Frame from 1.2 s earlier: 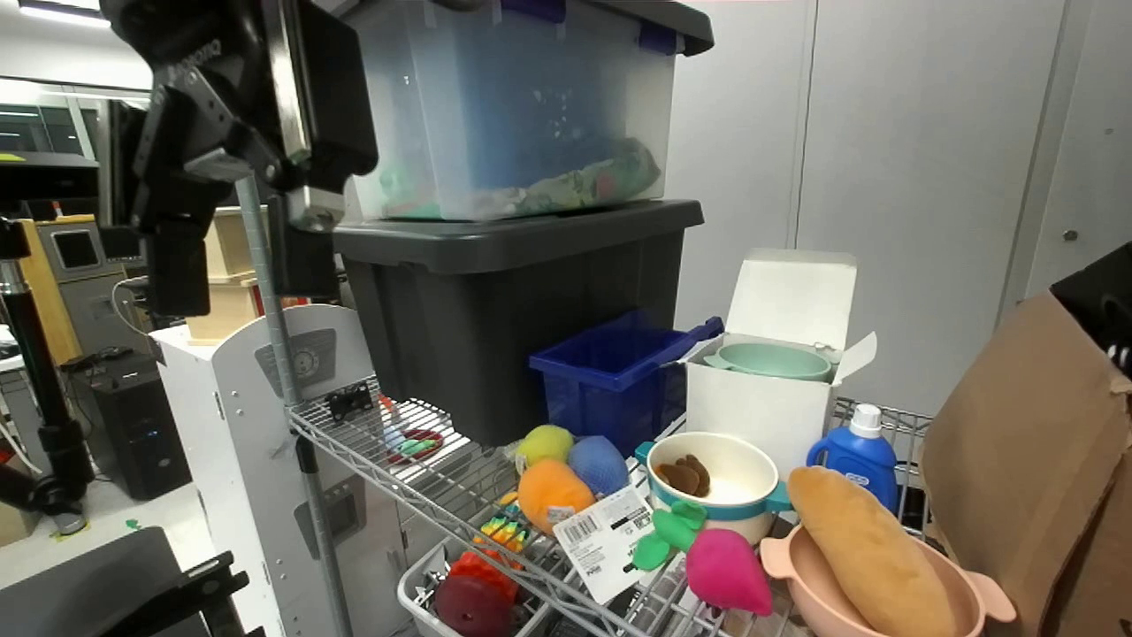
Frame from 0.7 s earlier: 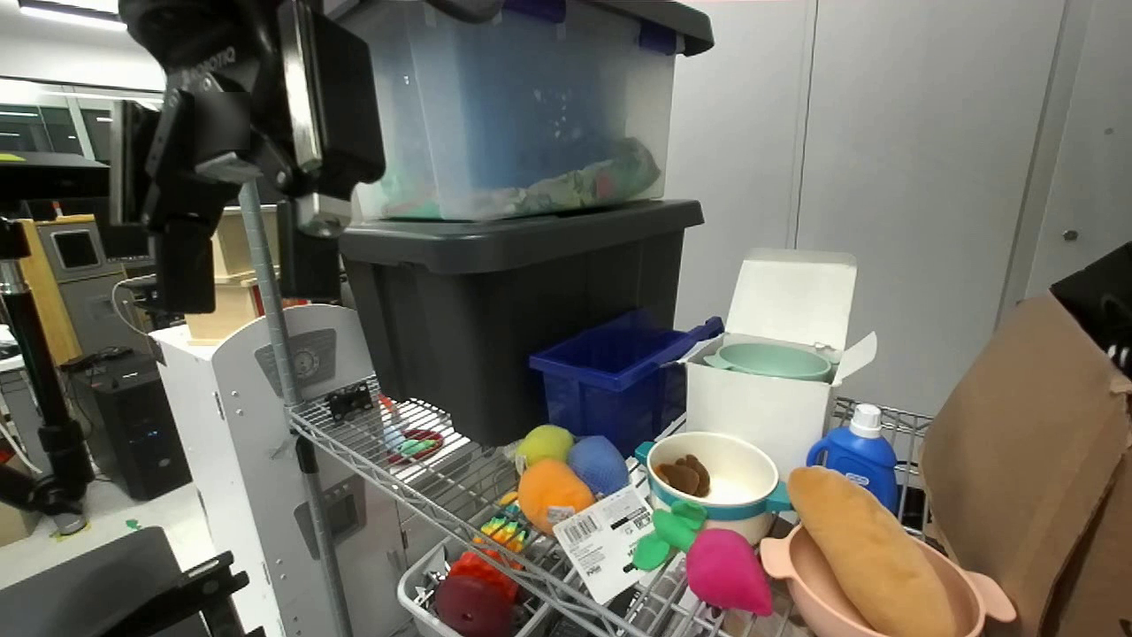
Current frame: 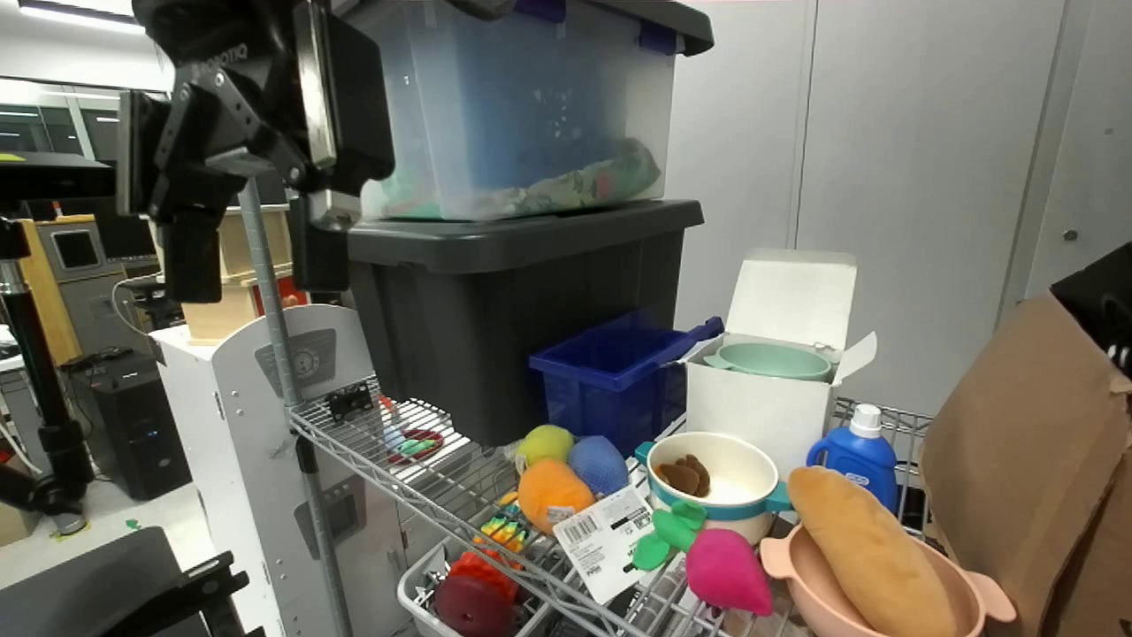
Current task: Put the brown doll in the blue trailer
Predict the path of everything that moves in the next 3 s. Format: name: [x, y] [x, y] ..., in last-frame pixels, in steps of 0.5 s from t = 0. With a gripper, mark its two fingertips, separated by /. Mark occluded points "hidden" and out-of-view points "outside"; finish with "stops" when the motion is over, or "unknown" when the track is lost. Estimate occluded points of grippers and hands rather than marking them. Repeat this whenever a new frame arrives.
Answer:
gripper: [319, 293]/[202, 304] [319, 287]/[205, 292] [304, 283]/[204, 265] [346, 283]/[248, 265] [390, 302]/[296, 284] stops

